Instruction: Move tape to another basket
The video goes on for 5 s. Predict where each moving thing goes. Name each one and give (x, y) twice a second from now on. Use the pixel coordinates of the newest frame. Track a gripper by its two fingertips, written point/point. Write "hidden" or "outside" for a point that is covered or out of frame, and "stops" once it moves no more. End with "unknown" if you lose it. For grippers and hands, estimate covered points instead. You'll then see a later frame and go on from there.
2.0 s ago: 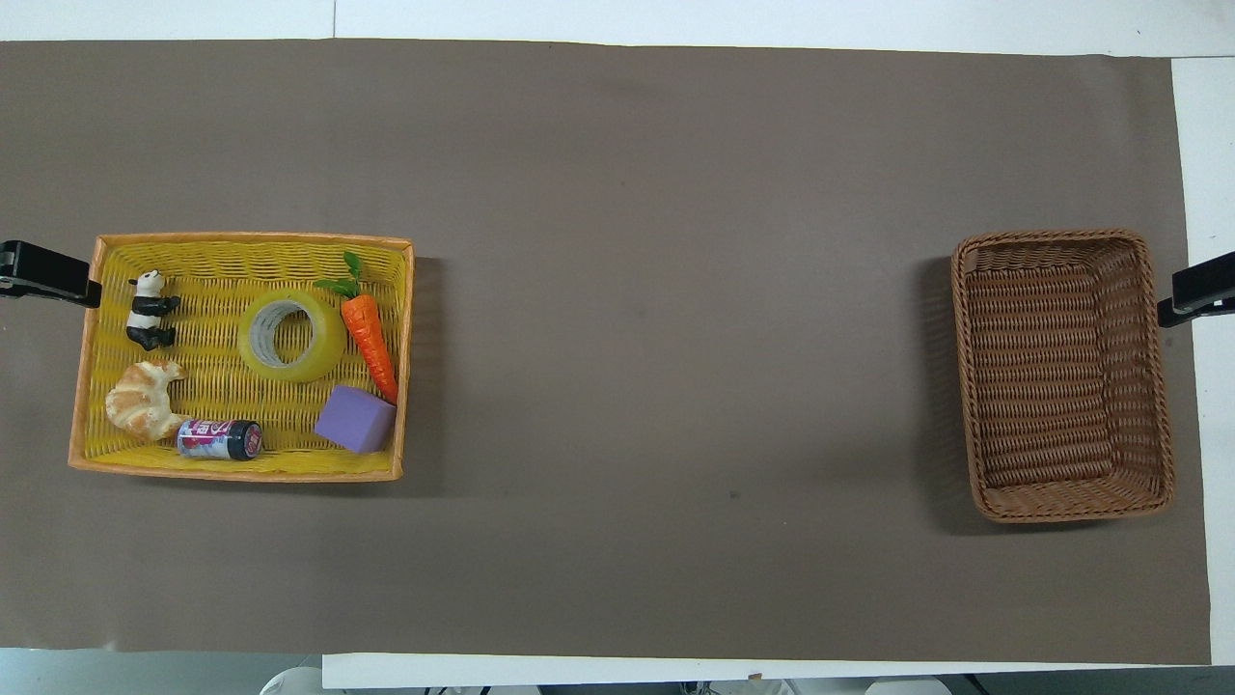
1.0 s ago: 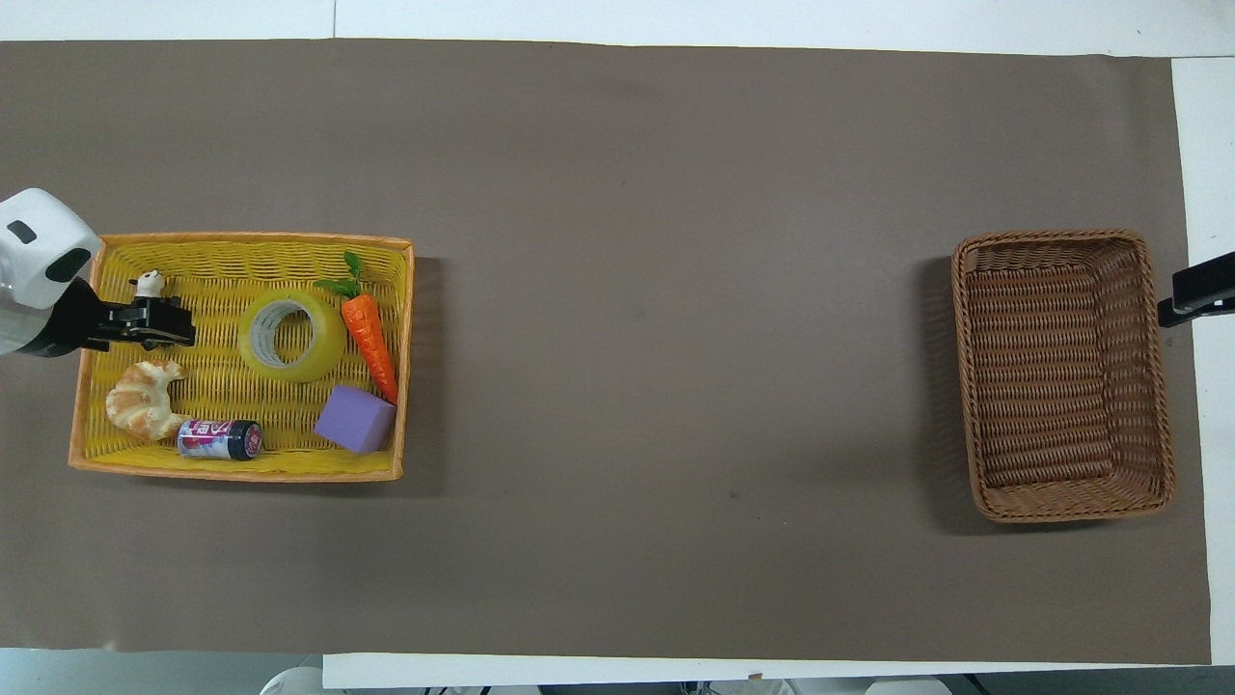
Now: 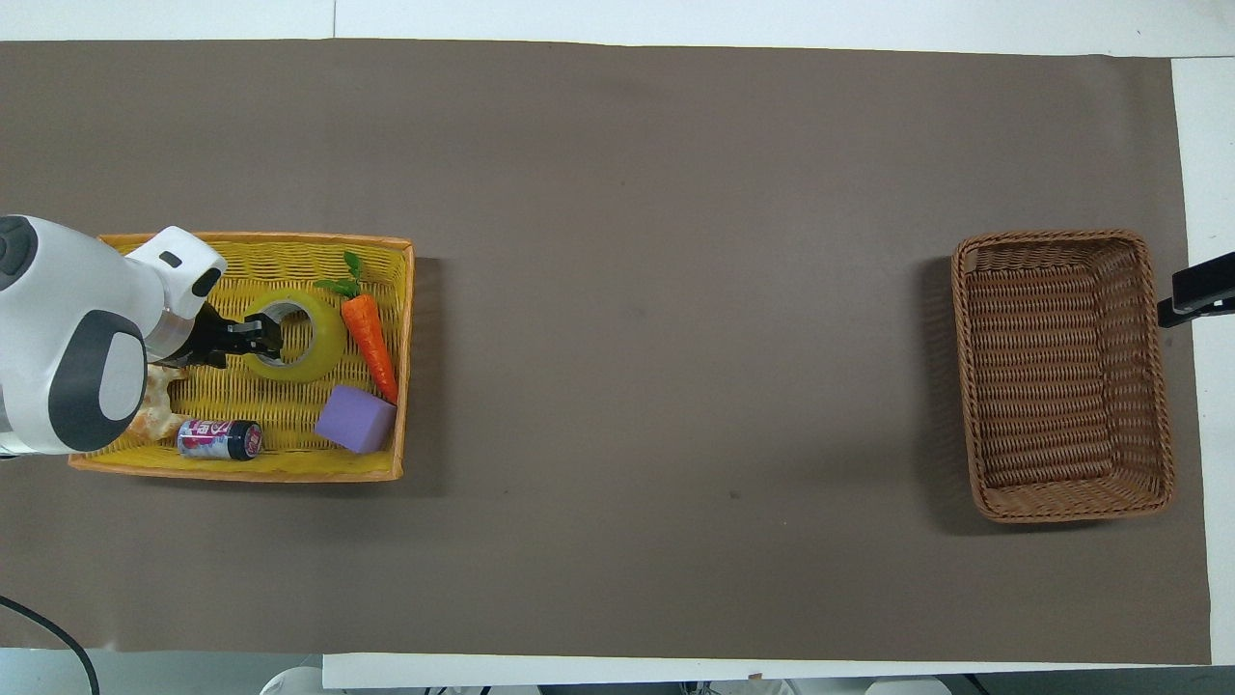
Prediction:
yellow tape roll: (291, 336) (291, 355) (253, 294) (509, 288) (552, 267) (552, 270) (550, 274) stops
robot's left gripper: (272, 349)/(222, 359) (266, 362)/(249, 365) (223, 308)/(205, 313) (481, 296)/(465, 305) (522, 287)/(505, 297) (521, 289)/(504, 298) (520, 294)/(502, 303) stops
robot's right gripper: outside/(1167, 315) outside/(1167, 315) outside/(1167, 315) outside/(1167, 316) (1182, 319)/(1090, 318) (977, 272)/(923, 271) (724, 260)/(679, 255) (648, 267)/(609, 236) (614, 289)/(569, 254) (604, 297)/(558, 264) (590, 292)/(563, 275)

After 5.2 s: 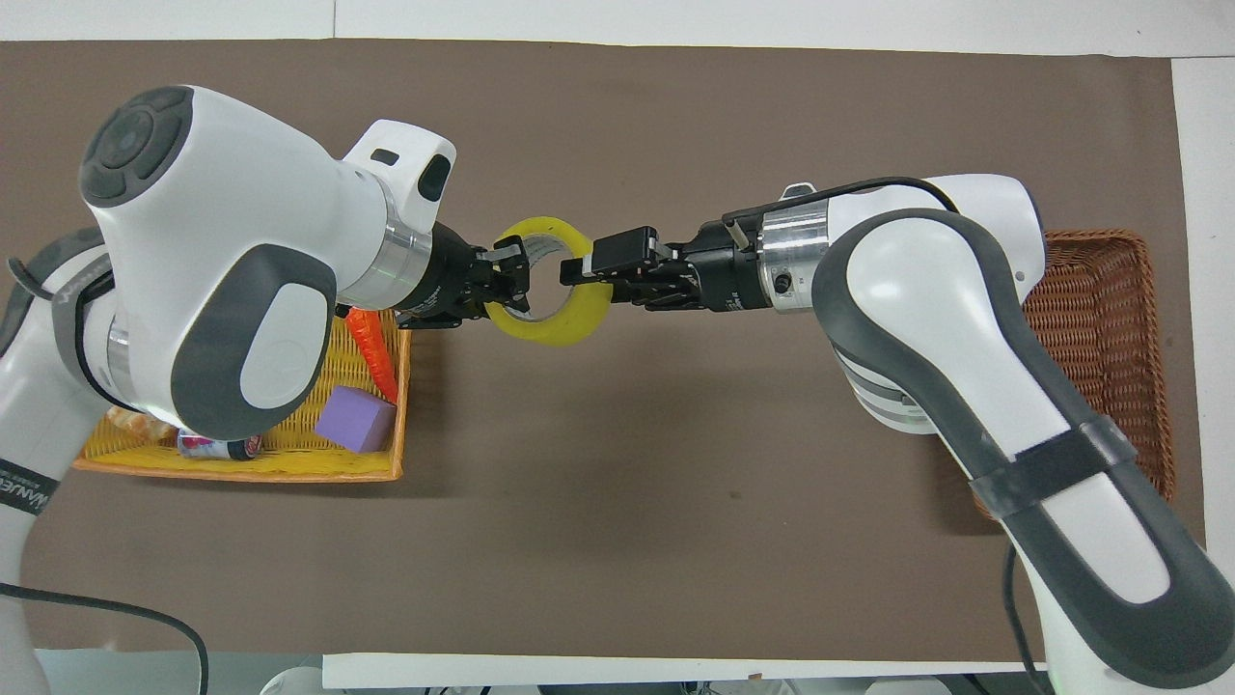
yellow tape roll: (546, 280) (552, 280) (691, 261) (909, 293) (1056, 346) (1049, 375) stops
robot's left gripper: (518, 300)/(500, 309) (517, 285)/(468, 310) (285, 282)/(192, 310) (63, 281)/outside (77, 281)/outside (76, 281)/outside (66, 259)/outside (55, 276)/outside (41, 288)/outside (64, 288)/outside (83, 294)/outside
robot's right gripper: (591, 293)/(563, 276) (596, 291)/(569, 275) (718, 271)/(700, 257) (969, 294)/(964, 278) (1098, 371)/(1098, 362) (1084, 385)/(1079, 381) (1072, 389)/(1066, 388) (1078, 388)/(1069, 387) (1104, 353)/(1082, 364) (1141, 312)/(1089, 339) (1214, 308)/(1121, 326)

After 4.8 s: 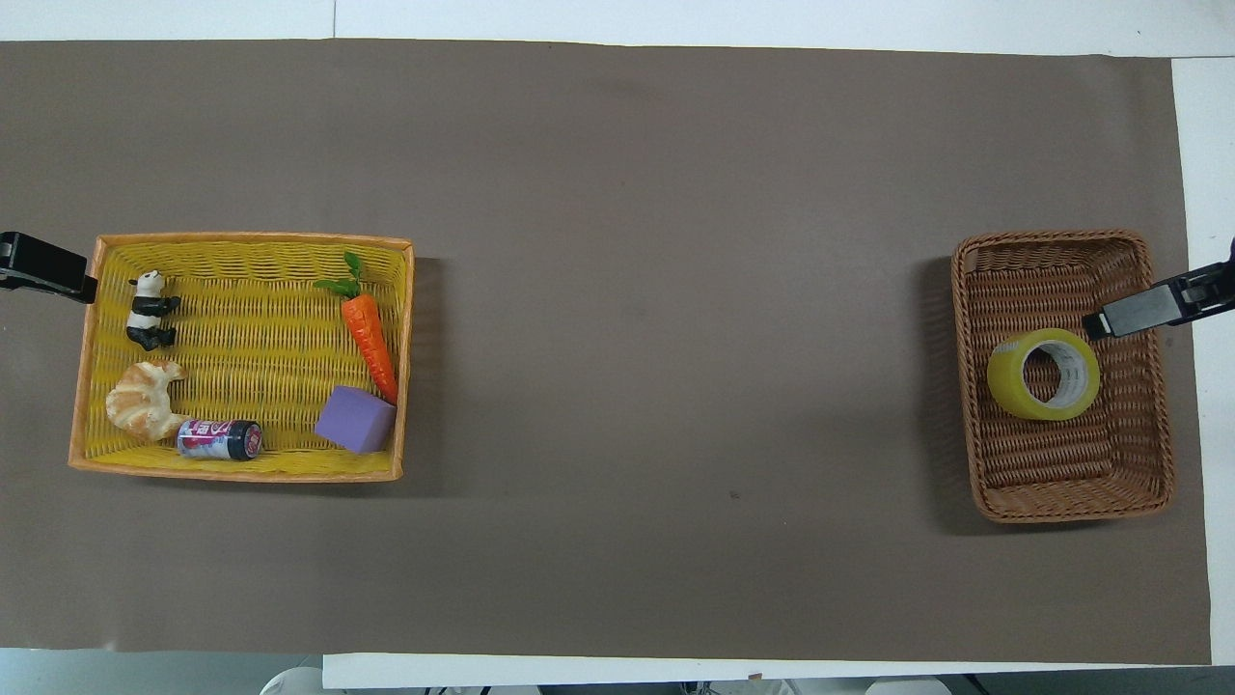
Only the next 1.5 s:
robot's right gripper: (1168, 302)/(1087, 326) outside/(1146, 317) (1233, 301)/(1126, 306) outside/(1142, 301)

